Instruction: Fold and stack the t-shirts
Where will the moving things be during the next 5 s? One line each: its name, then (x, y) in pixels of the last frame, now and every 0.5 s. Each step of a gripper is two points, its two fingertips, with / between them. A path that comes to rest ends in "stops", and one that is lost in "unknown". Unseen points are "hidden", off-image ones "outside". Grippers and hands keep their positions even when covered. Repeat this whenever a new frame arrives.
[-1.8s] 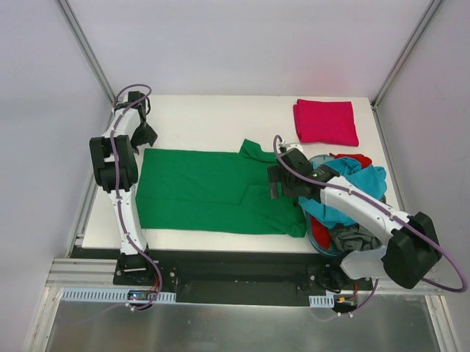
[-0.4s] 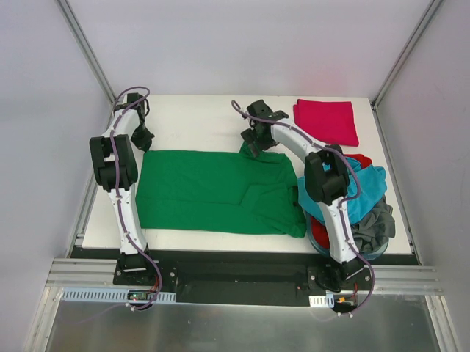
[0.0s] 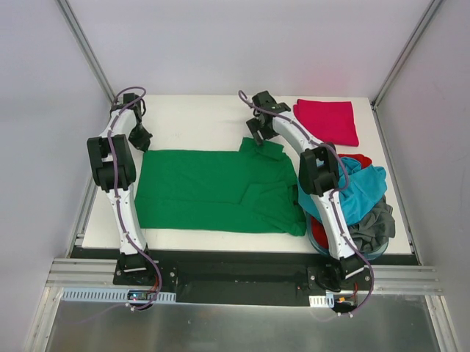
green t-shirt: (222, 190) (222, 190) (222, 190) (222, 190) (222, 190) (221, 191) (220, 196) (220, 200) stops
robot's left gripper: (145, 151)/(145, 151) (145, 151)/(145, 151) (145, 151)/(145, 151) (145, 151)/(145, 150) (145, 151)/(145, 150) (145, 156)/(146, 156) (143, 171)/(144, 171) (132, 178)/(133, 178) (129, 170)/(129, 170) (130, 162)/(130, 161) (128, 156)/(128, 156)
robot's right gripper: (264, 142)/(281, 134) (264, 135)/(282, 127) (267, 135)/(287, 134) (271, 138)/(286, 140) (272, 143)/(278, 144) (272, 148)/(272, 148) (276, 157)/(276, 157) (287, 167)/(287, 167) (289, 170)/(289, 170) stops

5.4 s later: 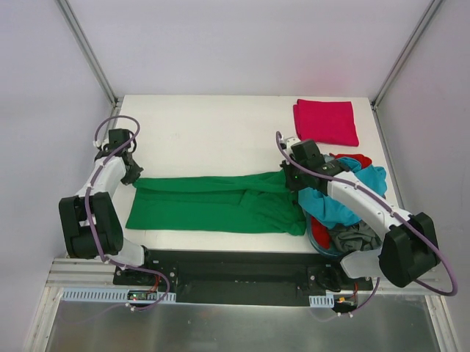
green t-shirt: (220, 204) (220, 204) (220, 204) (220, 204) (220, 204) (220, 204) (217, 206) (212, 212) (210, 213) stops
robot's left gripper: (132, 179)/(132, 179) (119, 192)/(134, 180) (138, 180)/(157, 163) (143, 192)/(161, 175) (138, 192)/(157, 176) (139, 187)/(158, 170) (139, 190)/(159, 174) (139, 192)/(158, 175) (138, 192)/(158, 175) (141, 191)/(160, 174) (144, 191)/(163, 175)
robot's right gripper: (287, 185)/(287, 185) (282, 201)/(288, 198) (258, 194)/(279, 185) (246, 200)/(266, 193) (240, 231)/(255, 217) (246, 204)/(266, 193) (239, 205)/(258, 197) (227, 232)/(241, 221) (228, 236)/(242, 220) (221, 216)/(239, 203) (220, 230)/(234, 212)

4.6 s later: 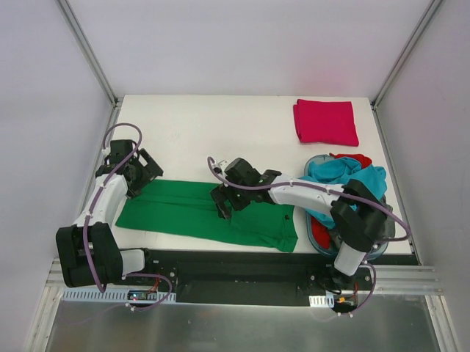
green t-shirt: (210, 213) (209, 216) (210, 217) (209, 204) (218, 182) (218, 180) (217, 180) (224, 175) stops
robot's left gripper: (141, 190)/(160, 174) (144, 192)/(163, 176) (141, 195)/(160, 179) (140, 197)/(159, 180) (149, 213)/(167, 196) (151, 202)/(170, 184) (154, 211)/(174, 195) (195, 231)/(217, 221) (228, 228)/(252, 225) (169, 218)/(190, 203) (169, 234)/(187, 223)
robot's right gripper: (220, 216)/(237, 203) (220, 231)/(234, 213) (233, 225)/(251, 209) (247, 213)/(268, 214) (243, 150)/(262, 153) (252, 160)/(273, 158) (227, 185)/(247, 184) (230, 157)/(249, 160) (235, 144)/(253, 143) (236, 173)/(257, 165) (199, 217)/(219, 203)

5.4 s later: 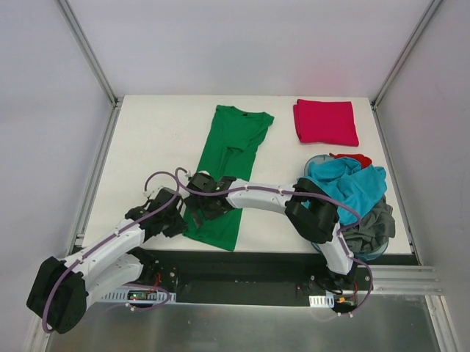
green t-shirt: (225, 175) (225, 176) (225, 177) (225, 177) (225, 177) (224, 180) (226, 186) (229, 174) (230, 167) stops
robot's left gripper: (183, 229)/(186, 228) (186, 228)/(187, 227) (185, 230)/(185, 230) (186, 232)/(186, 231) (185, 232)/(186, 232) (183, 234)/(184, 234) (181, 227)/(182, 226) (193, 191)/(194, 190) (200, 163)/(201, 162) (204, 158)/(204, 158) (198, 161)/(207, 158)
robot's right gripper: (200, 224)/(220, 213) (196, 225)/(217, 214) (225, 225)/(248, 214) (224, 243)/(243, 229) (222, 258)/(229, 241) (230, 250)/(231, 248) (224, 254)/(224, 254) (243, 205)/(243, 205) (249, 181)/(249, 181) (251, 173)/(251, 173) (251, 170)/(253, 168)

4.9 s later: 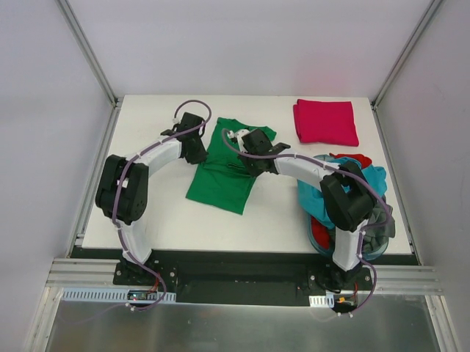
green t-shirt: (231, 164) (231, 164) (231, 164) (231, 164) (231, 164) (231, 164) (231, 164) (231, 164) (231, 172) (230, 184) (224, 209)
robot's left gripper: (202, 160)/(204, 159) (183, 162)/(205, 152) (158, 186)/(180, 172) (157, 187)/(178, 172) (173, 195)/(190, 184) (185, 199)/(193, 193) (192, 194)/(192, 194) (192, 194)/(192, 194) (190, 195)/(191, 194) (178, 197)/(179, 197) (165, 198)/(165, 197)
robot's right gripper: (251, 171)/(252, 171) (247, 162)/(267, 151) (217, 195)/(233, 181) (224, 156)/(242, 148) (246, 174)/(266, 166) (243, 203)/(259, 191) (233, 216)/(245, 196) (232, 221)/(239, 204) (236, 214)/(237, 211) (222, 234)/(222, 234) (206, 250)/(206, 250)

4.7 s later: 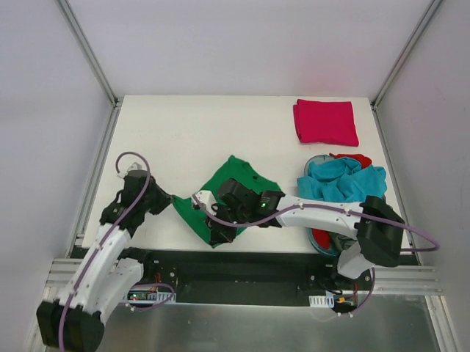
green t-shirt: (226, 202) (223, 212) (226, 212) (230, 209) (233, 207) (234, 207) stops
robot's left gripper: (171, 197)/(172, 197) (169, 194)/(170, 194) (197, 177)/(197, 177) (213, 166)/(213, 166) (226, 167)/(227, 167) (229, 169)/(229, 169) (228, 170)/(244, 165) (217, 174)/(237, 170) (208, 201)/(229, 194) (211, 224)/(233, 216) (197, 207)/(220, 199)
robot's right gripper: (210, 243)/(210, 243) (211, 246)/(211, 246) (237, 227)/(237, 227) (253, 212)/(253, 212) (260, 212)/(260, 212) (260, 215)/(260, 215) (265, 220)/(282, 219) (246, 212)/(263, 207) (242, 208)/(261, 207) (242, 183)/(261, 174) (243, 207)/(261, 203)

